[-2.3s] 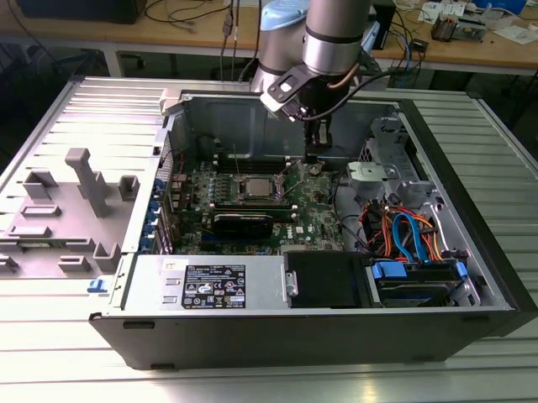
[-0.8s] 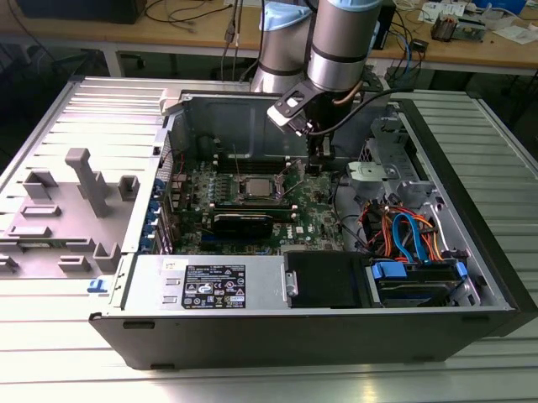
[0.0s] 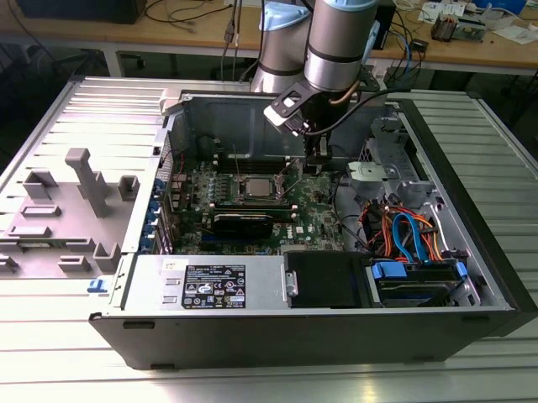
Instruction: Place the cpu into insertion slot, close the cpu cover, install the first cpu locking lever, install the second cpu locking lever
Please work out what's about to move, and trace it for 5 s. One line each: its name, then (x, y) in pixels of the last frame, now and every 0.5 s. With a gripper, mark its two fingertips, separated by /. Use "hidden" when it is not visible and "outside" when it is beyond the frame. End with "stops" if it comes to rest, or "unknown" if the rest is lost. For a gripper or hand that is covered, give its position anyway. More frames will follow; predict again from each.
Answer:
gripper: (309, 172)/(309, 171) (309, 172)/(309, 171) (308, 172)/(308, 171) (304, 171)/(304, 171) (301, 171)/(301, 171) (298, 171)/(298, 171) stops

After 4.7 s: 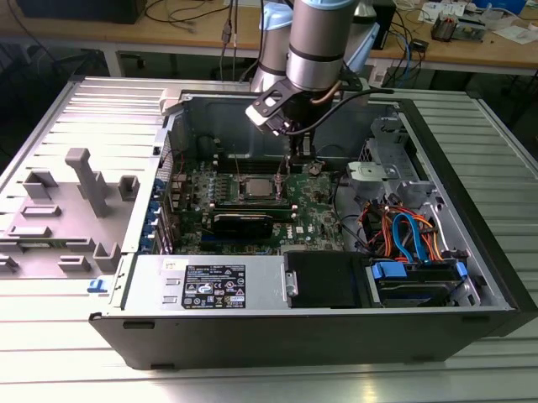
metal CPU socket cover: (282, 173) (281, 173) (280, 172) (279, 172) (276, 174) (271, 178) (267, 181) (262, 185) stops
gripper: (295, 171)/(295, 171) (294, 171)/(294, 171) (292, 171)/(292, 171) (291, 172)/(291, 171) (290, 172)/(290, 171) (289, 171)/(289, 171) (288, 171)/(288, 171) (287, 171)/(287, 171) (287, 171)/(287, 171) (285, 172)/(285, 171) (281, 172)/(281, 172)

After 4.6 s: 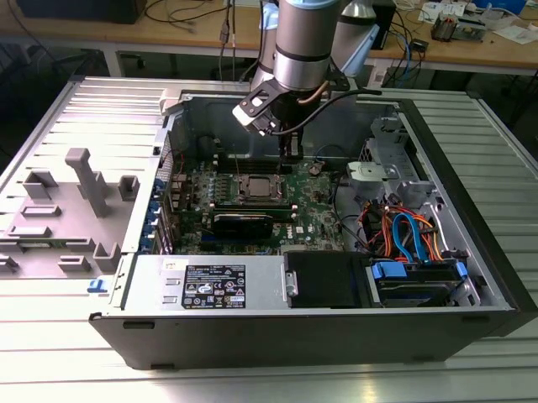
thin metal CPU locking lever: (277, 183) (274, 183) (272, 184) (270, 184) (268, 185) stops
gripper: (285, 172)/(285, 171) (280, 172)/(280, 172) (274, 172)/(274, 172) (270, 172)/(270, 172) (266, 172)/(266, 172) (262, 174)/(262, 174) (259, 176)/(259, 176) stops

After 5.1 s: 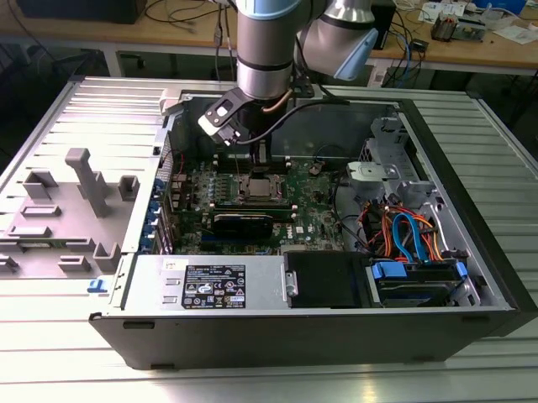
gripper: (258, 177)/(258, 176) (254, 180)/(254, 180) (252, 182)/(252, 182) (250, 182)/(250, 182) (249, 184)/(249, 184) (248, 187)/(248, 187) (248, 189)/(248, 189) (248, 189)/(248, 188) (249, 187)/(249, 187) stops

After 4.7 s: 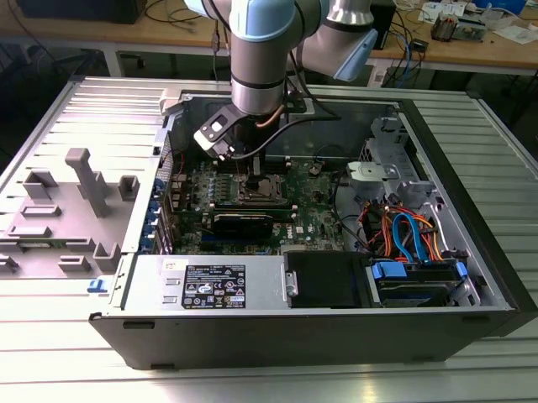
gripper: (252, 187)/(252, 187) (252, 187)/(252, 187) (252, 187)/(252, 187) (256, 187)/(255, 187) (260, 187)/(260, 187) (260, 185)/(260, 185) (260, 185)/(260, 185) (260, 185)/(260, 185) (260, 183)/(260, 183) (261, 176)/(261, 176) (261, 170)/(261, 170)

